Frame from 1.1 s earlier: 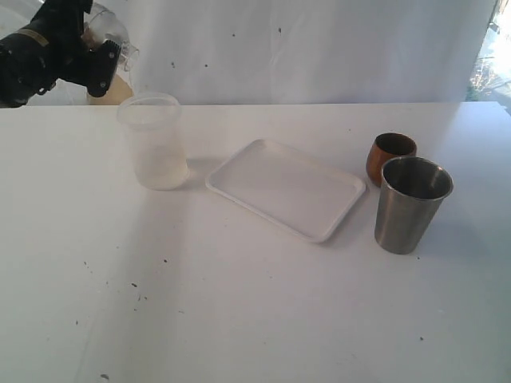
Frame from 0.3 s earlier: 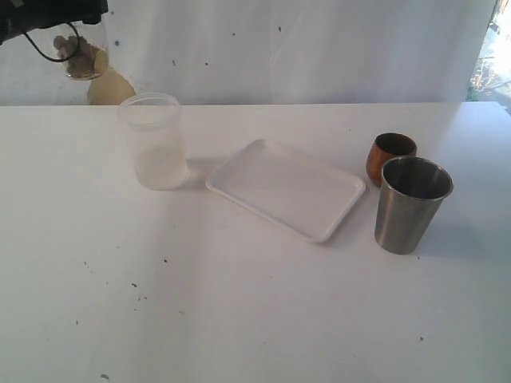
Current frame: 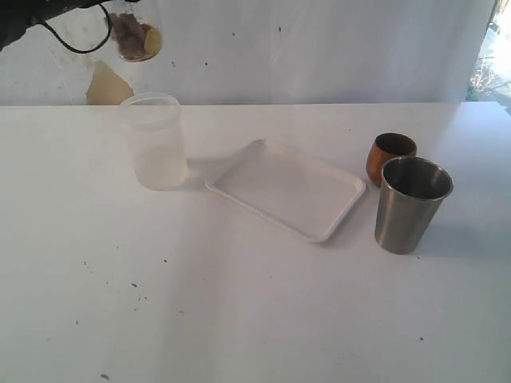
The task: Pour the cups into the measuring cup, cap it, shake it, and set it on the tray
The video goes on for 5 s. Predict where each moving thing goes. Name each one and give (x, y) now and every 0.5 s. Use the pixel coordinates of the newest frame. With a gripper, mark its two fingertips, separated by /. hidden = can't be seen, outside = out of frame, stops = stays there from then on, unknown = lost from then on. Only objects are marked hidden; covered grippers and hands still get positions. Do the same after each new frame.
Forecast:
clear measuring shaker with lid: (134, 11) (233, 63) (274, 106) (275, 137) (276, 145) stops
robot's left gripper: outside (237, 30)/(276, 48) (277, 84)/(314, 109) (269, 125)/(304, 149) (269, 117)/(309, 150) (270, 72)/(316, 100) (277, 15)/(289, 19) outside (86, 5)/(86, 5) (3, 164)/(4, 164) (17, 180)/(17, 181)

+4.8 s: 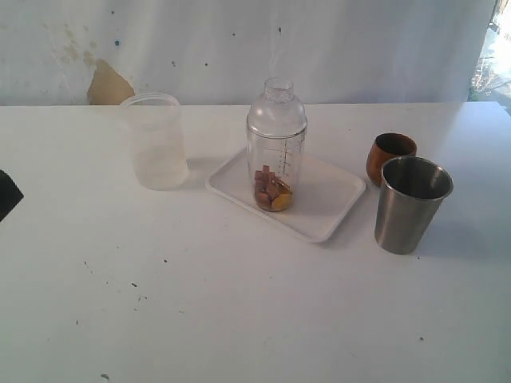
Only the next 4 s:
robot's left gripper: (15, 180)/(15, 180) outside outside outside outside outside stops

